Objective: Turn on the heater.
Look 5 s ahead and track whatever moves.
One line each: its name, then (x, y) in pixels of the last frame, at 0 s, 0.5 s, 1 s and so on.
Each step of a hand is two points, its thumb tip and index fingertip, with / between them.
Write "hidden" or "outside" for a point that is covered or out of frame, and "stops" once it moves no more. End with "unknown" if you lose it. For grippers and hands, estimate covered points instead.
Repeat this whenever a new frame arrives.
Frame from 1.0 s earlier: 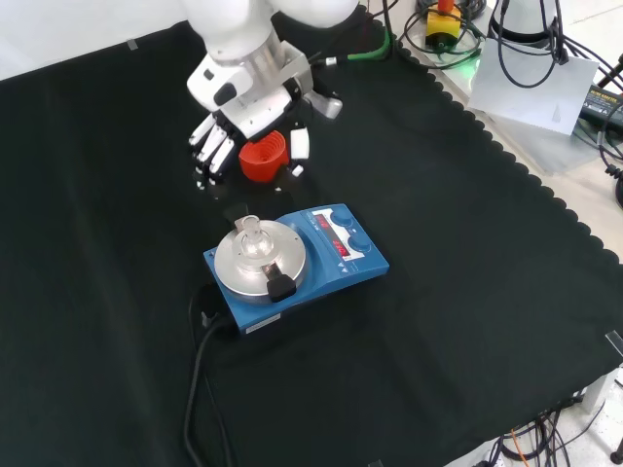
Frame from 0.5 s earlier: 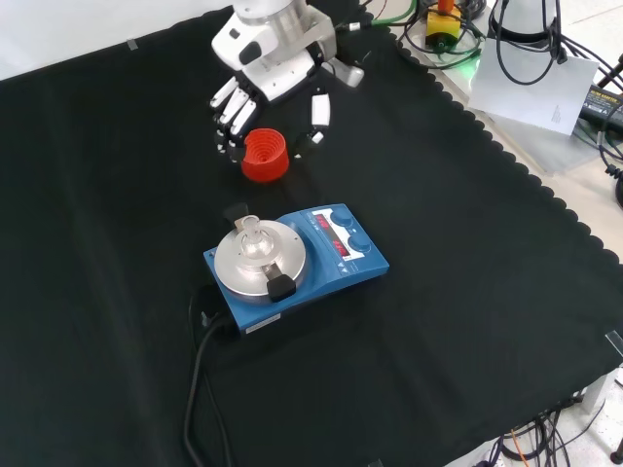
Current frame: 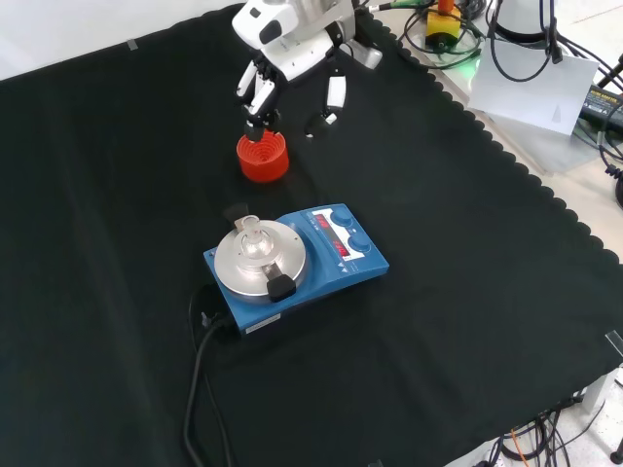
white five-fingered robot hand: (311, 131)/(254, 136) (337, 115)/(289, 119) (361, 117)/(315, 128) (379, 127)/(329, 160) (389, 136)/(343, 173) (399, 144)/(354, 186) (400, 153)/(357, 197) (402, 162)/(359, 208) (402, 170)/(361, 218) (402, 178)/(362, 228) (402, 182)/(362, 234)

